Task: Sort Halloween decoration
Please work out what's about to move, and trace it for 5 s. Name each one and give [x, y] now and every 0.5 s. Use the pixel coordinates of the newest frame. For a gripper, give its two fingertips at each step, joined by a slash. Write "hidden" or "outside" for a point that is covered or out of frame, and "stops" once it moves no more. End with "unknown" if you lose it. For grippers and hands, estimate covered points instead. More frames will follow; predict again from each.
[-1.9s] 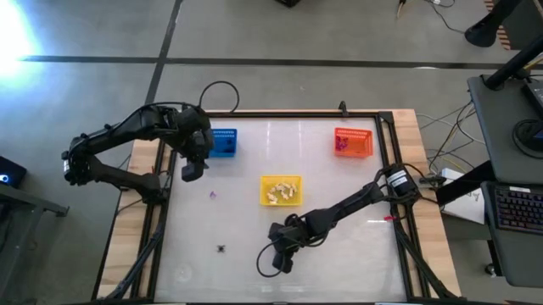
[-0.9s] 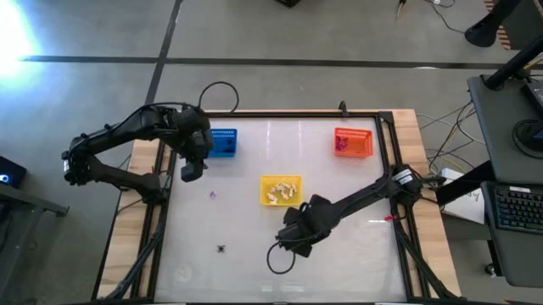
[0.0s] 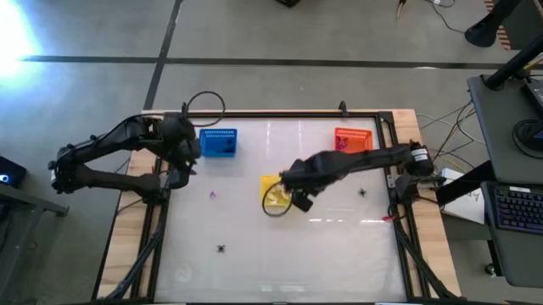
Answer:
robot's left gripper: [196, 165]/[196, 173] [194, 162]/[194, 171] [194, 162]/[194, 170] [193, 158]/[194, 167] [192, 157]/[194, 166] [192, 158]/[195, 166] [191, 158]/[193, 166] [190, 157]/[192, 166] [187, 156]/[189, 165] stops
robot's right gripper: [310, 187]/[310, 186] [320, 161]/[320, 161] [336, 147]/[337, 147] [353, 142]/[353, 142] [355, 140]/[355, 140] [355, 141]/[358, 139] [336, 139]/[340, 137] [336, 161]/[339, 159] [340, 181]/[348, 176] [351, 194]/[358, 190] [356, 192]/[363, 189]

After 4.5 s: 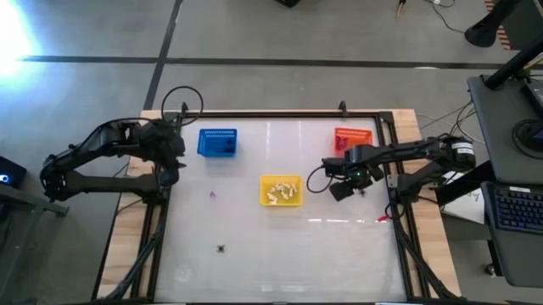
robot's right gripper: [351, 194]/[358, 190] [356, 192]/[363, 189] [360, 196]/[367, 193] [363, 197]/[365, 196] [358, 193]/[359, 193] [352, 187]/[352, 187] [318, 176]/[318, 176] [288, 166]/[288, 166] [263, 152]/[263, 152] [241, 144]/[241, 144] [227, 139]/[227, 139]

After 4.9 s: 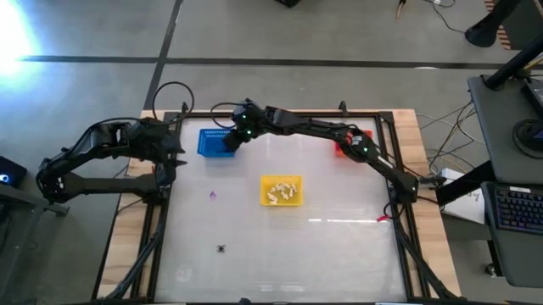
robot's left gripper: [185, 153]/[187, 162] [185, 153]/[187, 162] [187, 153]/[188, 162] [190, 159]/[191, 169] [197, 167]/[198, 177] [209, 171]/[211, 180] [207, 183]/[210, 190] [208, 188]/[213, 195] [209, 191]/[214, 198] [210, 194]/[211, 196] [212, 199]/[212, 199]
robot's right gripper: [228, 139]/[228, 139] [227, 141]/[228, 140] [233, 140]/[237, 137] [266, 139]/[271, 134] [282, 145]/[286, 139] [294, 147]/[298, 141] [299, 140]/[303, 133] [302, 137]/[305, 130] stops

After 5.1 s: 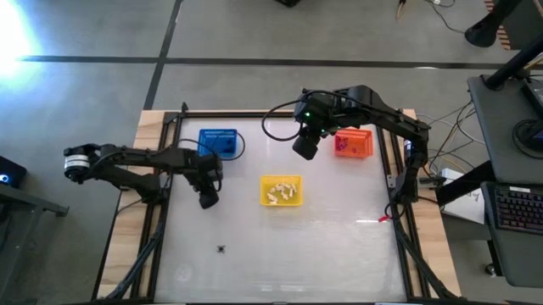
robot's left gripper: [213, 198]/[213, 198] [232, 180]/[232, 180] [243, 167]/[243, 167] [243, 153]/[243, 153] [249, 143]/[249, 143] [252, 140]/[252, 140] stops
robot's right gripper: [302, 136]/[306, 130] [302, 136]/[306, 130] [299, 144]/[301, 138] [281, 152]/[283, 143] [265, 153]/[265, 145] [259, 143]/[260, 135] [255, 141]/[256, 134] stops

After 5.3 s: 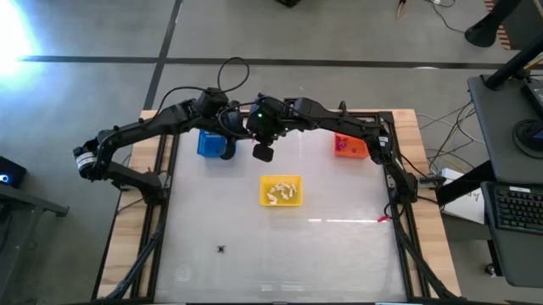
small purple decoration: hidden [252, 140] [252, 139] [253, 138] [255, 140] [255, 140] hidden hidden [255, 151] stops
robot's left gripper: [253, 137]/[253, 137] [251, 138]/[251, 138] [251, 137]/[251, 137] [252, 135]/[252, 135] [254, 135]/[254, 135] [253, 138]/[253, 138] [254, 137]/[254, 137] [254, 137]/[254, 137] [244, 140]/[244, 140] [234, 130]/[234, 130] [223, 118]/[223, 118]
robot's right gripper: [255, 138]/[255, 138] [255, 135]/[255, 135] [259, 137]/[259, 136] [258, 140]/[259, 132] [258, 143]/[259, 136] [257, 144]/[258, 136] [254, 142]/[255, 135] [256, 143]/[257, 136] [263, 144]/[264, 137] [266, 141]/[269, 135] [259, 139]/[261, 134]

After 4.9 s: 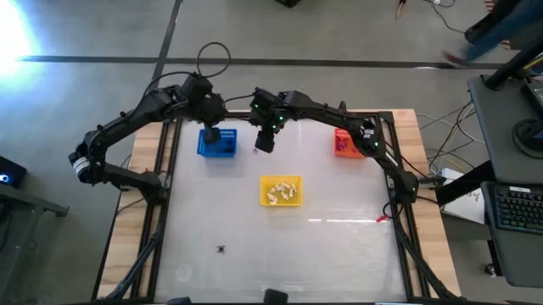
robot's left gripper: [225, 120]/[225, 120] [217, 112]/[217, 112] stops
robot's right gripper: [261, 139]/[263, 133] [258, 145]/[261, 140] [251, 143]/[255, 138] [250, 141]/[253, 137] [251, 141]/[256, 138] [252, 147]/[257, 144] [253, 151]/[258, 148] [254, 150]/[255, 149] [261, 151]/[261, 150] [280, 144]/[280, 144] [301, 129]/[302, 129]

